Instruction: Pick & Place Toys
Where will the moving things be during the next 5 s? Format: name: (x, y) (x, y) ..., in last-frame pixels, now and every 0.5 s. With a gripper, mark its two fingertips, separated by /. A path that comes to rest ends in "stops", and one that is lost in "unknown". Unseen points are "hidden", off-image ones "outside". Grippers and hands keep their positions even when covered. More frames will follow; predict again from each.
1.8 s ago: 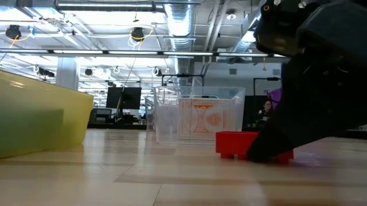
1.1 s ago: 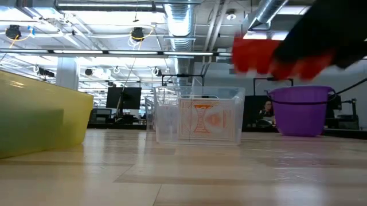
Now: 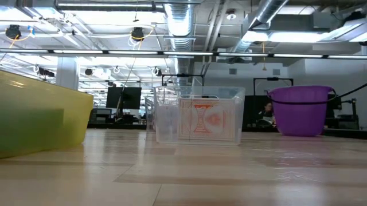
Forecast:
robot's left gripper: outside outside outside outside outside outside outside outside outside (33, 35)/(20, 28) outside

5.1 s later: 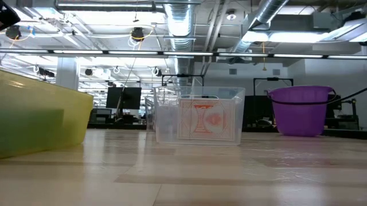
robot's left gripper: outside outside (9, 38)/outside (24, 39)/outside (34, 15)/(11, 4) (48, 8)/(48, 8) (97, 21)/(97, 21) (106, 55)/(106, 55) (93, 48)/(93, 48) (82, 33)/(82, 33) (81, 36)/(81, 36)

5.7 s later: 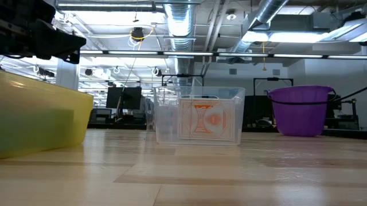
robot's left gripper: (85, 43)/(85, 43) (86, 51)/(86, 50) (87, 56)/(87, 56) stops
robot's right gripper: outside outside (227, 3)/(219, 14) (275, 27)/(267, 36) (296, 32)/(284, 43) (295, 41)/(285, 50) (294, 41)/(286, 49) (297, 43)/(287, 50) (292, 49)/(284, 57) (291, 45)/(285, 60) (291, 45)/(285, 60)

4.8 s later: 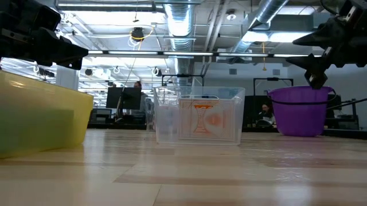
robot's left gripper: (88, 54)/(87, 54) (88, 54)/(87, 54) (88, 54)/(87, 54) outside outside outside (113, 17)/(113, 17) (130, 26)/(131, 26) (153, 23)/(156, 23) (102, 60)/(117, 62) (58, 94)/(81, 98)

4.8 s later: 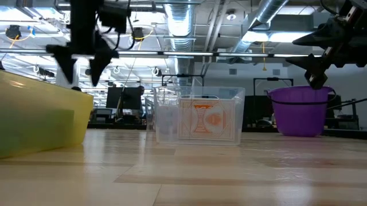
yellow toy block: hidden hidden hidden hidden hidden (91, 128) (90, 128) (89, 128) (88, 128) (99, 113) (90, 71)
robot's left gripper: (74, 83)/(95, 85) (41, 105)/(65, 109) (10, 111)/(36, 115) outside/(22, 123) (15, 126)/(44, 126) (74, 124)/(97, 120) (74, 118)/(100, 113) (66, 124)/(101, 120) (65, 136)/(99, 135) (84, 125)/(104, 123) (103, 84)/(116, 71)

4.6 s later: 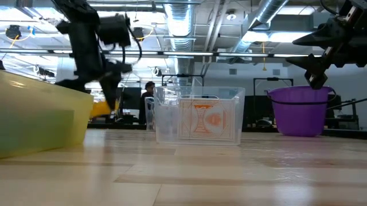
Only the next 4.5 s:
yellow toy block: (102, 109) (87, 62) (33, 22) hidden hidden hidden hidden hidden (21, 84) (30, 98)
robot's left gripper: (91, 117)/(110, 113) (100, 76)/(110, 58) (44, 16)/outside outside outside outside outside outside outside (40, 20)/outside

